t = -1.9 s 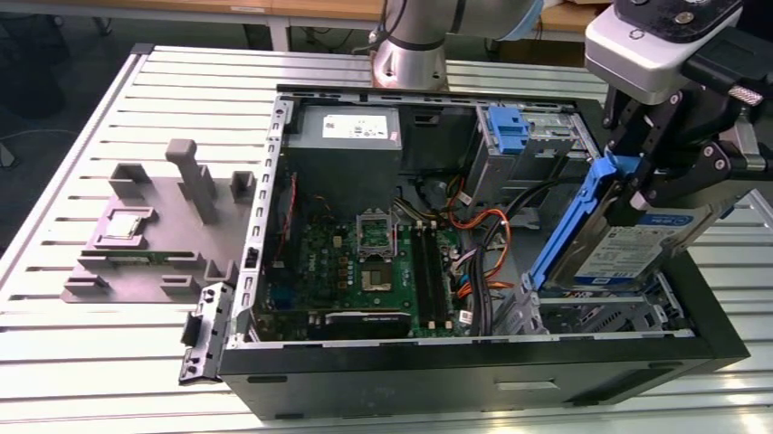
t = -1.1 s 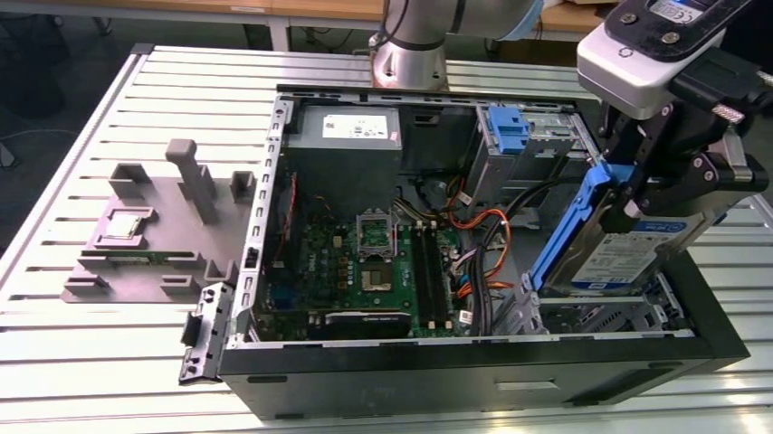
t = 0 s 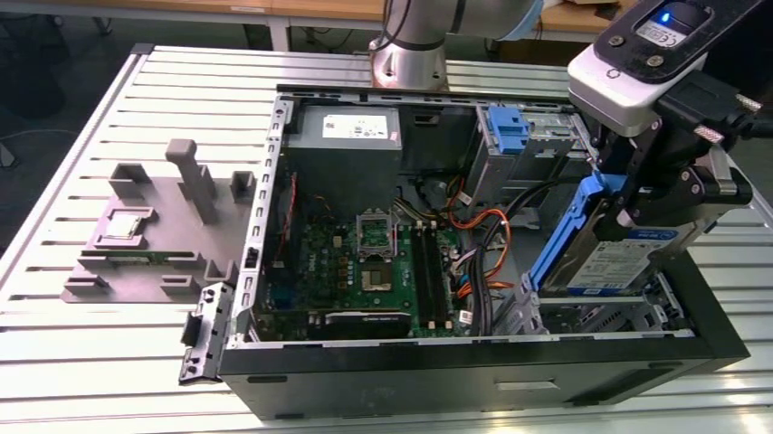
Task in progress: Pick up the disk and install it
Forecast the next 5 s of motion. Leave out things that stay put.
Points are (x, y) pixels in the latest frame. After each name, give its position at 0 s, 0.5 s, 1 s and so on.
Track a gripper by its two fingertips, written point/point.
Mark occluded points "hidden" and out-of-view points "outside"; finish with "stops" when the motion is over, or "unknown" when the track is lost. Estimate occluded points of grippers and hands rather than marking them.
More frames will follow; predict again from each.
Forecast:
hard disk in blue caddy: (618, 244) (618, 244) (618, 244) (618, 245) (617, 247) (615, 250) (612, 253) (607, 261) (602, 269) (597, 276) (568, 312)
gripper: (611, 233)/(598, 207) (611, 233)/(598, 207) (611, 233)/(599, 208) (612, 235)/(599, 209) (611, 237)/(598, 211) (609, 239)/(596, 214) (606, 243)/(594, 218) (601, 251)/(590, 225) (596, 259)/(585, 234) (595, 262)/(583, 236) (595, 267)/(581, 236)

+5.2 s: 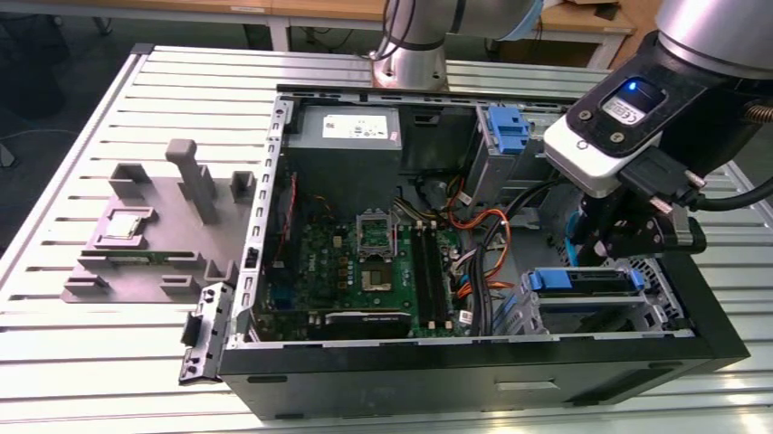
gripper: (592, 262)/(583, 241) (590, 258)/(584, 246) (587, 252)/(587, 252) (587, 252)/(587, 252) (585, 254)/(585, 254) (584, 255)/(584, 255) (583, 257)/(582, 257) stops

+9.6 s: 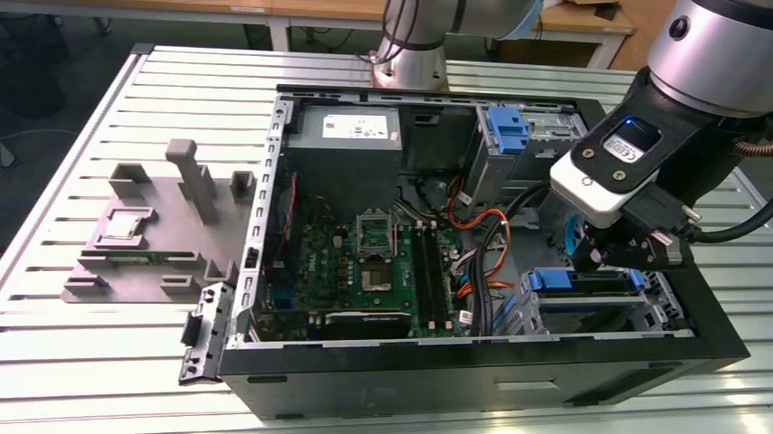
gripper: (587, 264)/(587, 264) (589, 262)/(589, 262) (590, 262)/(590, 261) (597, 261)/(597, 261) (598, 261)/(597, 261) (601, 257)/(601, 257) (602, 256)/(602, 256) (602, 257)/(602, 256) (610, 256)/(610, 256) stops

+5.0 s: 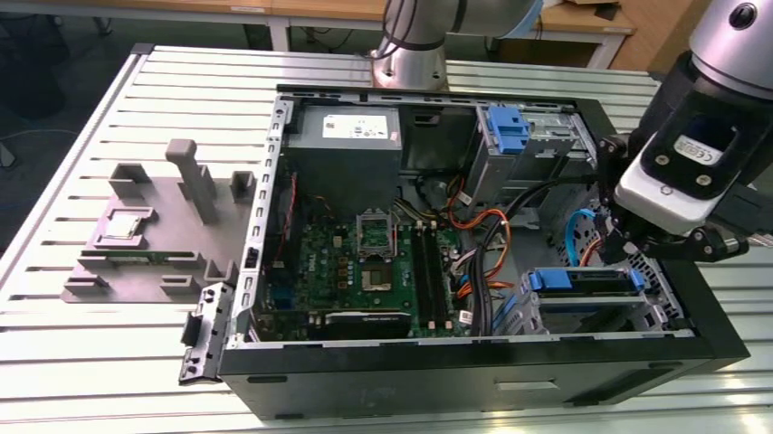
gripper: (615, 255)/(615, 255) (625, 255)/(625, 255) (629, 255)/(629, 255) (631, 255)/(630, 255) (634, 251)/(634, 251) (634, 250)/(634, 250) (634, 250)/(634, 250) stops

